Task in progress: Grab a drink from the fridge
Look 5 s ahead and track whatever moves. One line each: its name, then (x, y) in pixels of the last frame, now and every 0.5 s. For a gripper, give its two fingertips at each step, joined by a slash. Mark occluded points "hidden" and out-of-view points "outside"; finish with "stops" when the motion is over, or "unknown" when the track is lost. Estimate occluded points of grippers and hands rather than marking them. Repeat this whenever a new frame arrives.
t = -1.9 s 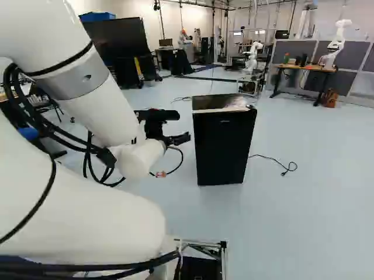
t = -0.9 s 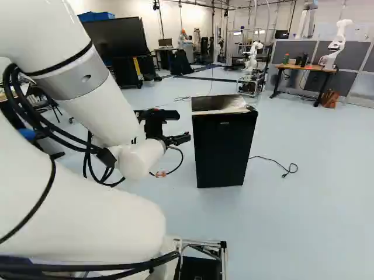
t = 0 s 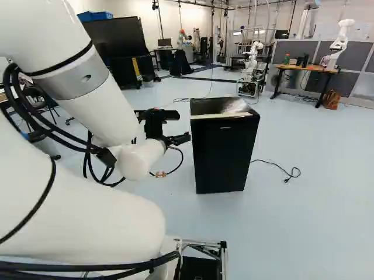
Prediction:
black gripper with orange fingertips: (189, 135)/(160, 128) (189, 135)/(160, 128) (189, 135)/(160, 128) (186, 132)/(159, 124) (185, 131)/(158, 122) (183, 130)/(157, 121) (182, 129)/(158, 119) (181, 129)/(159, 118) (180, 131)/(158, 118) (182, 132)/(160, 118) (184, 131)/(163, 118)

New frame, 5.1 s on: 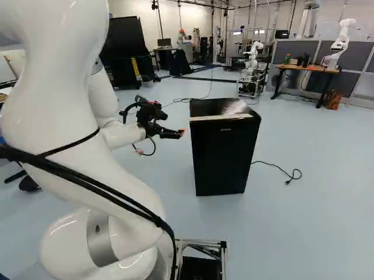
black gripper with orange fingertips: (184, 131)/(163, 118) (185, 135)/(166, 123) (186, 139)/(169, 128) (187, 142)/(172, 132) (188, 143)/(172, 134) (191, 141)/(177, 132) (196, 139)/(183, 130) (199, 138)/(186, 128) (200, 136)/(186, 126) (201, 134)/(187, 124) (203, 133)/(189, 122)

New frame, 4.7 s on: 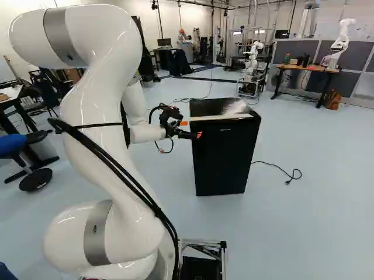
black mini fridge door: (223, 156) (223, 156) (224, 158) (227, 163) (229, 168) (231, 169) (231, 170) (231, 170) (231, 170) (238, 173) (244, 176)
black gripper with orange fingertips: (202, 134)/(188, 123) (203, 133)/(189, 122) (206, 137)/(192, 125) (209, 147)/(196, 133) (213, 157)/(201, 141) (215, 164)/(203, 147) (216, 163)/(203, 146) (217, 160)/(205, 141) (224, 159)/(214, 140) (233, 165)/(224, 144) (241, 172)/(235, 149)

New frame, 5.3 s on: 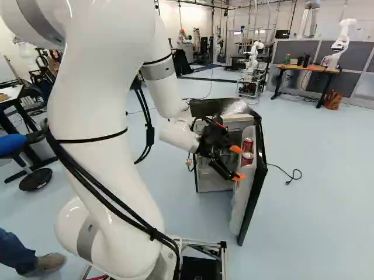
black mini fridge door: (248, 178) (257, 180) (259, 180) (259, 180) (260, 180) (262, 180) (267, 180) (272, 179) (275, 179) (277, 178) (278, 178)
black gripper with orange fingertips: (246, 176)/(241, 151) (249, 177)/(245, 151) (254, 177)/(252, 152) (259, 177)/(258, 151) (265, 177)/(266, 151) (271, 177)/(273, 151) (278, 177)/(280, 150) (283, 174)/(287, 149) (284, 175)/(285, 149) (285, 176)/(284, 150) (283, 173)/(276, 146)

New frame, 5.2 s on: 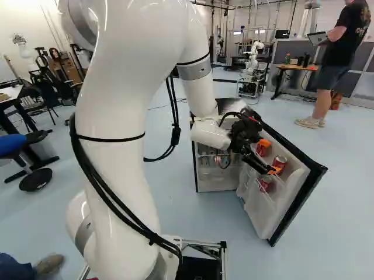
black gripper with orange fingertips: (281, 170)/(271, 144) (270, 160)/(255, 138) (262, 149)/(243, 131) (252, 144)/(229, 132) (242, 142)/(217, 134) (233, 143)/(208, 138) (225, 145)/(200, 142) (224, 149)/(200, 146) (228, 153)/(204, 148) (230, 156)/(207, 150) (232, 157)/(210, 151)

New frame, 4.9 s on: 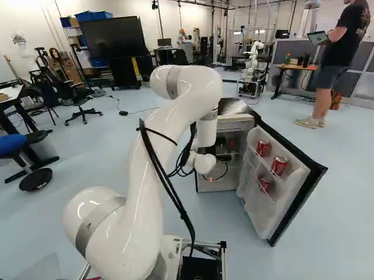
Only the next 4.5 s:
black gripper with orange fingertips: (231, 157)/(209, 151) (232, 157)/(211, 151) (233, 157)/(212, 150) (234, 155)/(214, 149) (233, 154)/(214, 148) (232, 153)/(213, 147) (231, 153)/(213, 147) (231, 151)/(213, 146) stops

